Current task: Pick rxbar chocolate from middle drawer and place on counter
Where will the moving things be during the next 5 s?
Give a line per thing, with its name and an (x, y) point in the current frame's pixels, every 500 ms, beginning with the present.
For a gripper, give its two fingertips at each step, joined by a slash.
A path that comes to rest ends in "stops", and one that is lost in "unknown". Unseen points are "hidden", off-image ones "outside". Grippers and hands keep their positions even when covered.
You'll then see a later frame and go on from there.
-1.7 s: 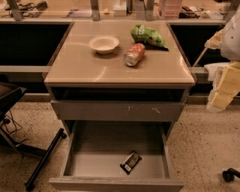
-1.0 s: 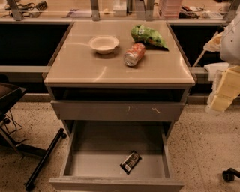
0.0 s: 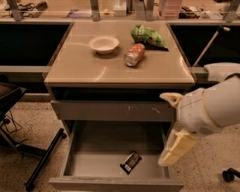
robot gripper: (161, 164)/(160, 96) (134, 183)/(141, 125) (126, 186)/(136, 133) (129, 179)/(142, 132) (133, 170)/(151, 132) (133, 169)/(152, 131) (131, 169)/(152, 135) (129, 169)/(152, 139) (129, 167)/(154, 139) (127, 173)/(150, 146) (124, 176)/(147, 149)

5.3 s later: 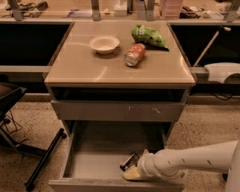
robot gripper: (123, 176)/(145, 150) (117, 178)/(139, 151) (115, 173)/(138, 149) (116, 167)/(140, 147) (119, 167)/(144, 148) (122, 167)/(148, 148) (123, 169)/(149, 149) (126, 174)/(152, 153) (124, 174)/(149, 153) (121, 177)/(145, 154) (120, 177)/(145, 154)

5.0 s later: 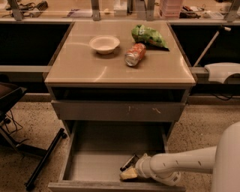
black rxbar chocolate bar: (131, 166) (131, 165) (131, 165) (132, 163) (140, 154) (151, 137) (163, 114) (160, 111) (162, 109) (178, 83) (177, 59)
robot gripper: (120, 177)/(145, 154) (119, 176)/(145, 153) (120, 174)/(145, 153) (123, 169)/(141, 154) (131, 157)/(146, 146) (141, 140)/(156, 130) (153, 117)/(168, 108) (150, 115)/(165, 103) (153, 112)/(168, 101) (168, 88)/(186, 73) (166, 64)/(184, 48)

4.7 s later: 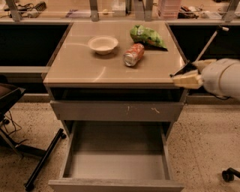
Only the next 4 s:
black rxbar chocolate bar: (184, 74) (173, 51) (162, 28) (156, 37) (159, 56) stops
robot gripper: (173, 80)/(192, 63) (162, 56)/(180, 40) (151, 32)/(168, 16) (146, 40)/(160, 28) (151, 57)/(162, 49) (152, 58)/(163, 49) (152, 59)/(163, 49) stops

